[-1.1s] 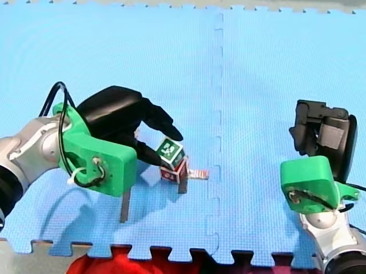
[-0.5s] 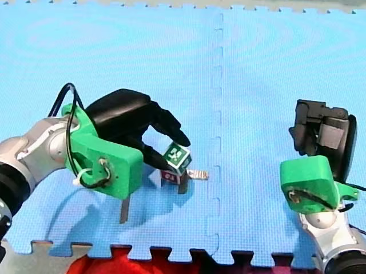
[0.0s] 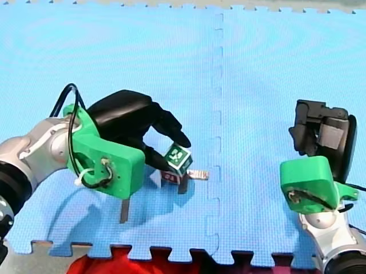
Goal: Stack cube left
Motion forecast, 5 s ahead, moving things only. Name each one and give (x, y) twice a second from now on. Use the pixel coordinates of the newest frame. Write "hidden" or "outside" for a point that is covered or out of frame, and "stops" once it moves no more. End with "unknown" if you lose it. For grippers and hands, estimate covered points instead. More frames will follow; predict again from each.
green cube: (178, 159) (179, 160) (177, 157) (174, 150) (171, 149) (170, 151) (169, 152) (169, 152) (168, 153) (171, 154) (175, 157)
robot's left hand: (152, 158) (153, 159) (151, 156) (149, 149) (145, 148) (144, 150) (144, 152) (143, 152) (142, 151) (145, 152) (151, 155)

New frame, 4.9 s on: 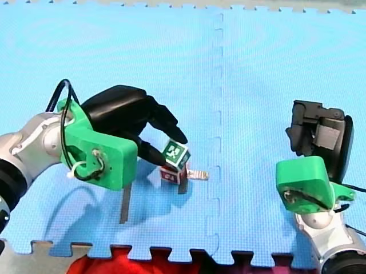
green cube: (176, 155) (174, 163) (174, 163) (172, 163) stops
robot's left hand: (150, 154) (152, 154) (152, 153) (153, 151) (151, 147) (167, 146) (162, 147) (139, 136) (66, 113) (75, 122) (87, 116)
robot's right hand: (282, 120) (283, 121) (284, 122) (284, 122) (284, 122) (284, 123) (283, 129) (284, 134) (289, 141) (301, 138) (303, 136)

